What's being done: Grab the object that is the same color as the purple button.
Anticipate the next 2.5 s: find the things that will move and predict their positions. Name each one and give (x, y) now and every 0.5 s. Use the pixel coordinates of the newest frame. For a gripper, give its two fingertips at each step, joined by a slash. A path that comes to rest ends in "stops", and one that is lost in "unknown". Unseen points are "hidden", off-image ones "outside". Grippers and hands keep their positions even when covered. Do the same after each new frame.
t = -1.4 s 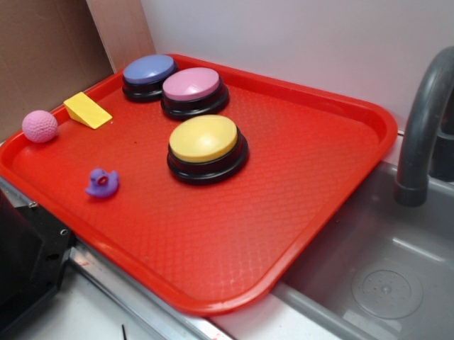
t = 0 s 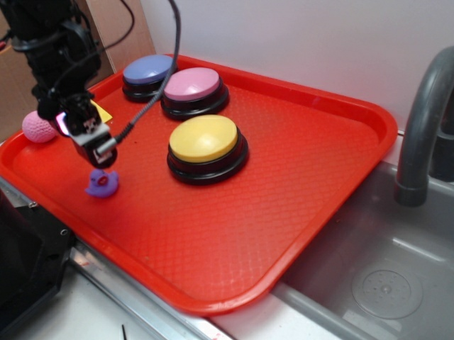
robot's right gripper: (80, 134)/(108, 156) (76, 168)/(104, 194) (92, 181)/(117, 206) (98, 186)/(117, 205) (86, 106)/(108, 122) outside/(48, 3)

